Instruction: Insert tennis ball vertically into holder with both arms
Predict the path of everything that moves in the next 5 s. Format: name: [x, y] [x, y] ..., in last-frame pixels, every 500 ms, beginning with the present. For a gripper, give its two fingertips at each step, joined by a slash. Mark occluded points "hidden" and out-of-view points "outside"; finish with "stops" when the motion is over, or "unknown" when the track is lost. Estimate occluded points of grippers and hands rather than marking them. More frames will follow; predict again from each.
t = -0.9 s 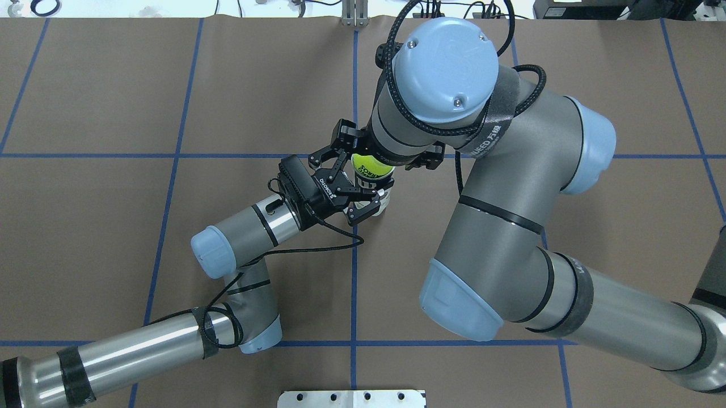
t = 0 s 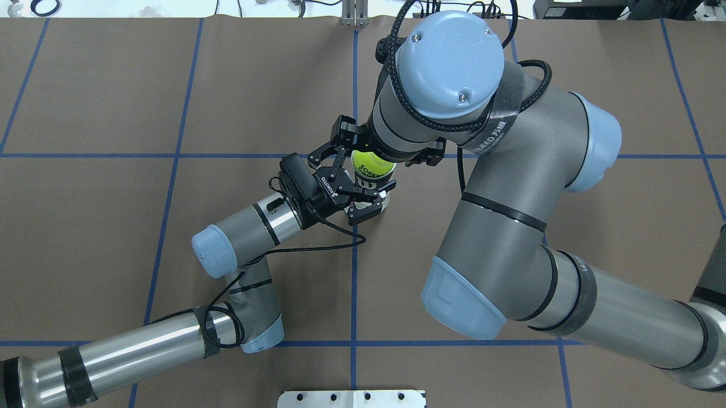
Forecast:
yellow tennis ball: [373, 160] [373, 159] [373, 162] [372, 175] stops
robot's left gripper: [366, 145]/[394, 182] [367, 144]/[394, 181] [366, 145]/[394, 181] [366, 146]/[393, 182] [366, 146]/[393, 182] [366, 146]/[393, 182] [373, 137]/[402, 175] [371, 113]/[404, 152] [313, 75]/[347, 110] [191, 47]/[228, 77] [60, 20]/[101, 51]
robot's right gripper: [350, 150]/[404, 161] [356, 144]/[408, 154] [371, 148]/[391, 152] [377, 149]/[377, 149] [375, 136]/[375, 136] [413, 57]/[449, 69] [486, 29]/[543, 38] [523, 40]/[579, 42] [612, 56]/[665, 50] [692, 72]/outside outside

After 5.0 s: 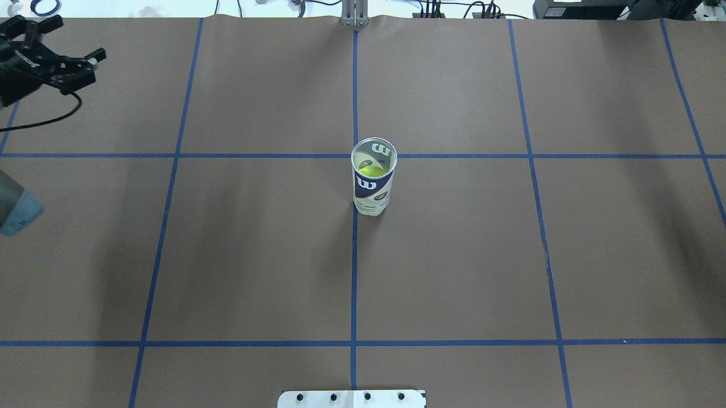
robot's left gripper: [64, 21]/[105, 52] outside outside outside outside outside outside outside outside stops

